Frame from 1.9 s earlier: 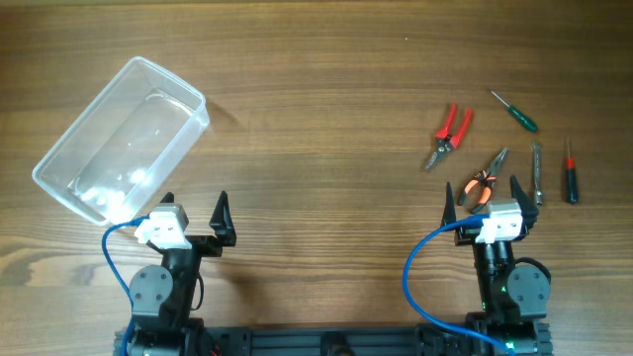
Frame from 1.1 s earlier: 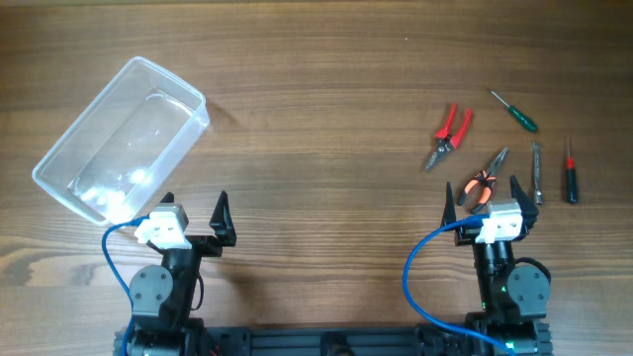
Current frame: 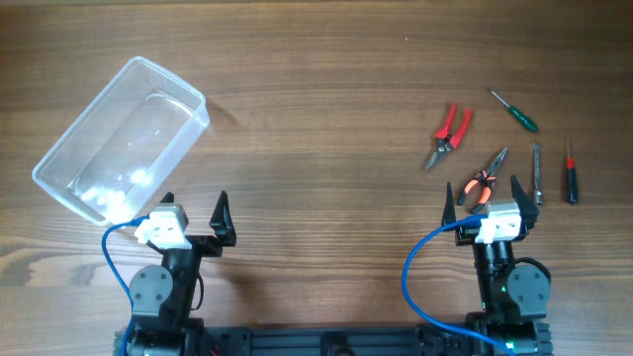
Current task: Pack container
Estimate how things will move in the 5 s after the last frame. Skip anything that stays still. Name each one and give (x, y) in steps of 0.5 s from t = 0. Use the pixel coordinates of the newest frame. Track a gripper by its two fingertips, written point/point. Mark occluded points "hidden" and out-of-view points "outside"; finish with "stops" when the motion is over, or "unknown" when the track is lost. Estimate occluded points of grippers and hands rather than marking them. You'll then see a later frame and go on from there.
clear plastic container: (122, 140) (122, 140) (122, 140) (122, 140) (133, 133) (164, 92) (286, 123) (310, 131) stops
robot's left gripper: (173, 194)/(222, 194) (156, 162)/(208, 150) (74, 187)/(110, 141) (65, 215)/(95, 173) (91, 206)/(95, 201) (114, 154)/(114, 154) (234, 136)/(234, 136) (208, 140)/(253, 139) (97, 119)/(154, 96) (97, 117)/(154, 94) (99, 123)/(155, 101)
robot's right gripper: (450, 185)/(508, 177) (442, 153)/(491, 151) (421, 138)/(468, 140) (421, 144)/(467, 145) (423, 144)/(465, 145) (449, 113)/(501, 120) (468, 117)/(522, 128) (467, 121)/(520, 134) (491, 140)/(528, 179) (463, 159)/(496, 194) (457, 156)/(490, 190)

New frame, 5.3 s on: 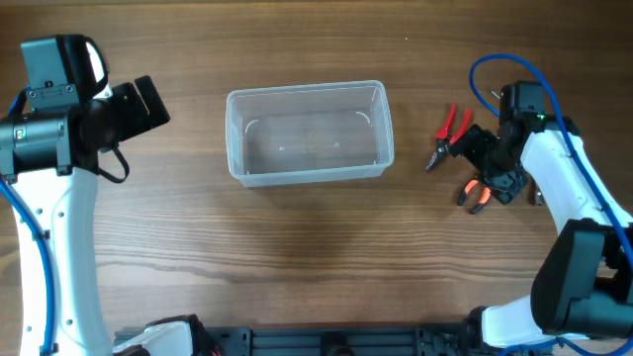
orange and black needle-nose pliers: (484, 182) (484, 182) (482, 180) (482, 180) (479, 178) (475, 175) (477, 171) (477, 167) (447, 162) stops
robot's right gripper: (457, 156)/(490, 190) (452, 166)/(486, 198) (453, 167)/(489, 195) (454, 167)/(488, 194) (461, 169)/(484, 187) (465, 170)/(481, 182) (465, 172)/(481, 184) (471, 163)/(488, 174) (486, 160)/(486, 160) (438, 150)/(466, 160) (438, 167)/(462, 179)

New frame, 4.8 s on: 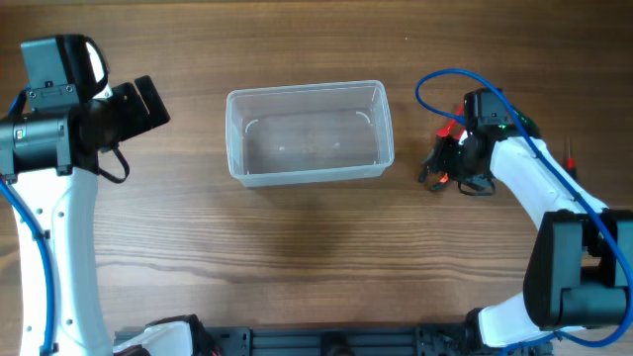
orange and black needle-nose pliers: (446, 163) (447, 165) (449, 163) (451, 155) (375, 89) (314, 107) (311, 128) (309, 149) stops
robot's left gripper: (99, 123)/(156, 101) (100, 125)/(156, 103) (100, 127)/(157, 105) (100, 128)/(157, 105) (100, 128)/(157, 106) (102, 132)/(158, 110) (102, 134)/(158, 111) stops
robot's right gripper: (435, 165)/(462, 176) (449, 179)/(459, 186) (454, 180)/(456, 181) (458, 175)/(461, 177) (401, 102)/(405, 101) (339, 93)/(340, 89) (326, 133)/(326, 130) (323, 153)/(327, 128) (321, 115)/(338, 84) (329, 112)/(351, 82) (483, 67)/(534, 95)

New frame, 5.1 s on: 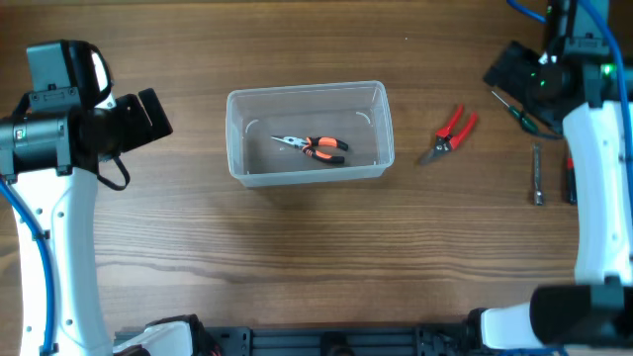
red-handled snips: (449, 135) (449, 135) (449, 135) (451, 118) (405, 96) (329, 123) (302, 152) (295, 163) stops
robot's left gripper: (103, 139)/(159, 116) (103, 139)/(159, 116) (103, 139)/(159, 116) (103, 139)/(159, 117) (103, 139)/(159, 117) (103, 139)/(159, 117) (103, 138)/(160, 118) (103, 133)/(163, 122) (94, 127)/(150, 118) (101, 131)/(156, 121) (124, 124)/(179, 120)
robot's right gripper: (497, 72)/(544, 105) (461, 128)/(498, 151) (453, 133)/(482, 155) (466, 144)/(468, 146) (414, 46)/(418, 44) (293, 125)/(292, 121) (295, 151)/(293, 142) (305, 136)/(309, 116) (452, 55)/(496, 42) (514, 108)/(558, 95) (513, 128)/(548, 113)

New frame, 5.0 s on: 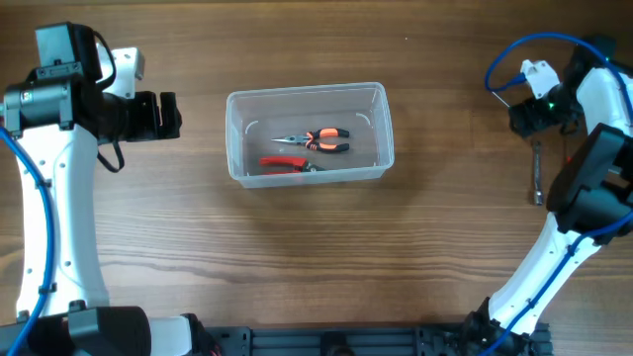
green-handled screwdriver: (516, 113) (516, 113) (516, 113) (515, 113) (509, 116) (506, 118) (459, 55) (327, 145) (328, 150) (329, 155) (330, 159)
robot's right gripper: (513, 127)/(548, 111) (497, 125)/(527, 100) (496, 132)/(523, 109) (494, 125)/(515, 112) (498, 123)/(508, 117) (501, 121)/(505, 119) (443, 57)/(448, 53) (325, 154)/(325, 150) (346, 125)/(365, 87) (556, 126)/(609, 140) (514, 170)/(556, 180)

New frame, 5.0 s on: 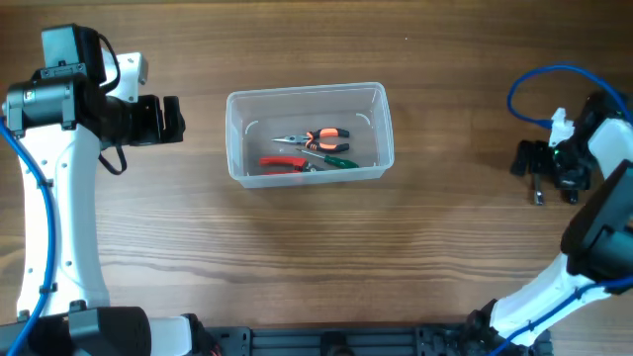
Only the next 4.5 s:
small silver wrench: (537, 174) (537, 174) (529, 159) hidden hidden (325, 166) stops
robot's right gripper: (514, 170)/(556, 180) (528, 175)/(544, 179) (530, 174)/(531, 174) (459, 67)/(461, 67) (325, 158)/(325, 156) (326, 150)/(336, 115) (586, 70)/outside (548, 161)/(592, 172) (541, 173)/(582, 178) (554, 182)/(572, 184)

